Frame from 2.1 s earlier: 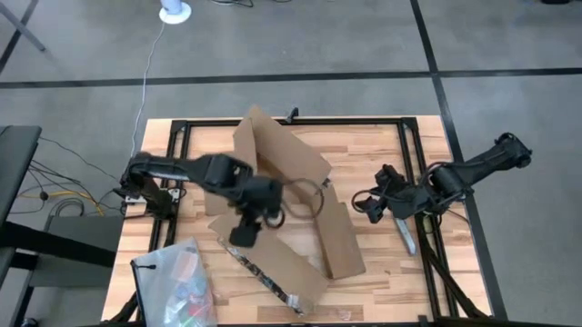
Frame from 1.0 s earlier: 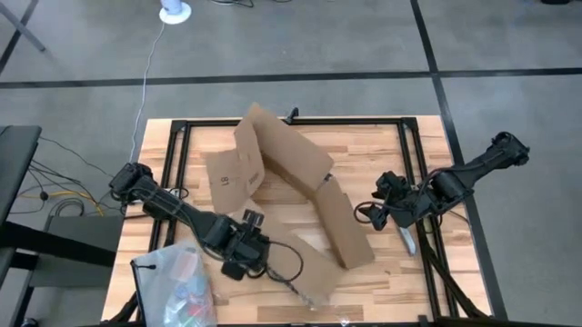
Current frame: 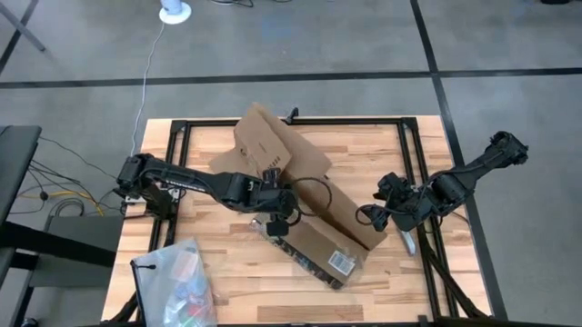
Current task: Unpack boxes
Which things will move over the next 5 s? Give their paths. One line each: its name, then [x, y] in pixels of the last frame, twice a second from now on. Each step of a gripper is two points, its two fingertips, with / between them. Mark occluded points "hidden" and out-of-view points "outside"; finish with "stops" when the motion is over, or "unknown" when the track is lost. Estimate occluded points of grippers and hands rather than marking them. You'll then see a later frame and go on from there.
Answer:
brown cardboard box: [299, 197] [296, 197] [298, 193] [303, 177] [304, 198] [300, 214] [293, 220] [287, 226] [284, 227] stops
left gripper: [283, 218]/[283, 205] [291, 202]/[292, 195] [280, 177]/[280, 173] [266, 169]/[266, 165] [254, 181]/[254, 177] [251, 186]/[251, 183] [270, 178]/[271, 174] [289, 170]/[290, 166] [298, 174]/[299, 171] [303, 182]/[304, 178] [300, 186]/[300, 182]
right gripper: [372, 197]/[374, 194] [374, 201]/[376, 198] [382, 222]/[392, 203] [384, 200]/[399, 186] [380, 191]/[396, 175] [373, 209]/[387, 188] [358, 225]/[372, 204] [343, 242]/[358, 220] [344, 249]/[355, 231] [349, 252]/[355, 238] [355, 244]/[359, 233]

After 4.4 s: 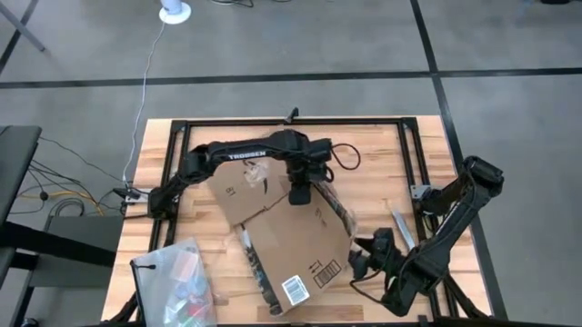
brown cardboard box: [283, 226] [280, 228] [278, 230] [277, 231] [278, 230] [280, 229] [281, 229] [283, 227] [285, 219] [285, 213] [286, 212]
left gripper: [304, 181]/[305, 177] [300, 185]/[301, 181] [297, 189]/[298, 186] [294, 192]/[295, 188] [293, 205]/[294, 202] [288, 209]/[289, 205] [285, 209]/[286, 205] [282, 207]/[282, 203] [279, 205]/[280, 201] [276, 203]/[276, 199] [271, 202]/[272, 198]
right gripper: [347, 253]/[355, 239] [353, 245]/[359, 234] [359, 237]/[362, 230] [347, 236]/[349, 232] [325, 247]/[326, 244] [334, 229]/[336, 226] [331, 237]/[334, 233] [331, 236]/[334, 232] [330, 215]/[332, 212] [329, 207]/[330, 203] [330, 207]/[331, 203]

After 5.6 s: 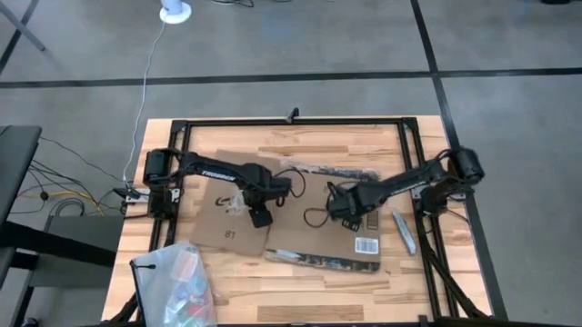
left gripper: [266, 201]/[266, 197] [268, 203]/[269, 199] [267, 203]/[268, 200] [264, 203]/[264, 200] [262, 201]/[263, 198] [261, 201]/[262, 197] [266, 197]/[266, 193] [247, 185]/[248, 183] [228, 187]/[229, 185] [230, 200]/[230, 197] [228, 200]/[228, 197]
right gripper: [332, 206]/[333, 203] [342, 203]/[343, 200] [348, 212]/[349, 208] [348, 213]/[349, 209] [353, 201]/[354, 198] [351, 187]/[351, 183] [339, 188]/[339, 184] [338, 170]/[338, 167] [359, 167]/[359, 164] [364, 177]/[364, 174] [364, 189]/[364, 186]

